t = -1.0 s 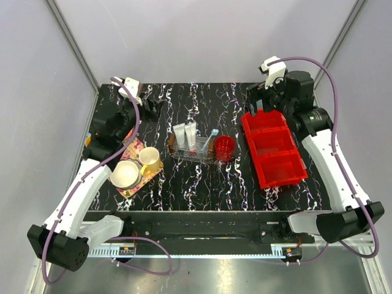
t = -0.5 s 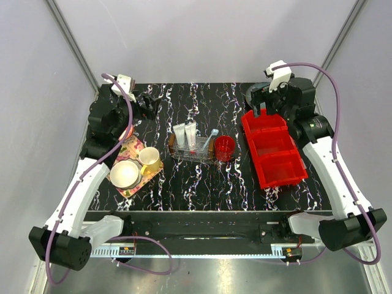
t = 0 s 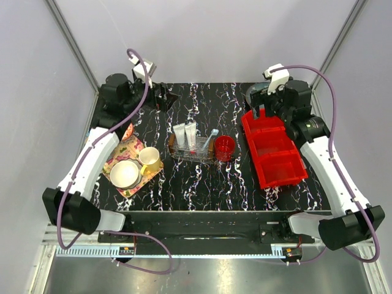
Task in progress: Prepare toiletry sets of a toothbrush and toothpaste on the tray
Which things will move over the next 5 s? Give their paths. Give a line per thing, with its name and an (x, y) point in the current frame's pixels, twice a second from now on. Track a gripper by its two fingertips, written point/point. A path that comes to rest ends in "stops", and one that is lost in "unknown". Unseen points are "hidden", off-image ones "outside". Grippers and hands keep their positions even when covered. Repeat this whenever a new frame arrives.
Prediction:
robot's left gripper: (160, 86)/(178, 96) (182, 100)/(193, 113) (194, 117)/(199, 130) (194, 119)/(199, 132) (194, 125)/(199, 138) (195, 126)/(200, 139) (195, 127)/(199, 140) (194, 128)/(199, 142) (193, 126)/(198, 141) (193, 122)/(198, 138) (182, 101)/(194, 118)
robot's right gripper: (252, 104)/(274, 96) (251, 108)/(273, 99) (251, 110)/(273, 102) (251, 112)/(273, 103) (251, 113)/(273, 104) (251, 115)/(272, 106) (251, 115)/(273, 106) (251, 116)/(273, 107) (251, 116)/(273, 107) (251, 116)/(273, 107) (255, 114)/(277, 105)

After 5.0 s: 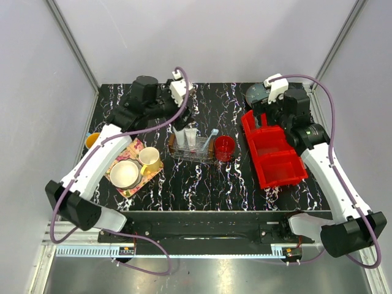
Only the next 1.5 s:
robot's left gripper: (183, 102)/(194, 119) (143, 91)/(164, 102) (121, 103)/(144, 107) (116, 105)/(139, 106)
robot's right gripper: (254, 114)/(277, 105) (265, 106)/(291, 99) (271, 101)/(298, 96) (270, 98)/(297, 93)

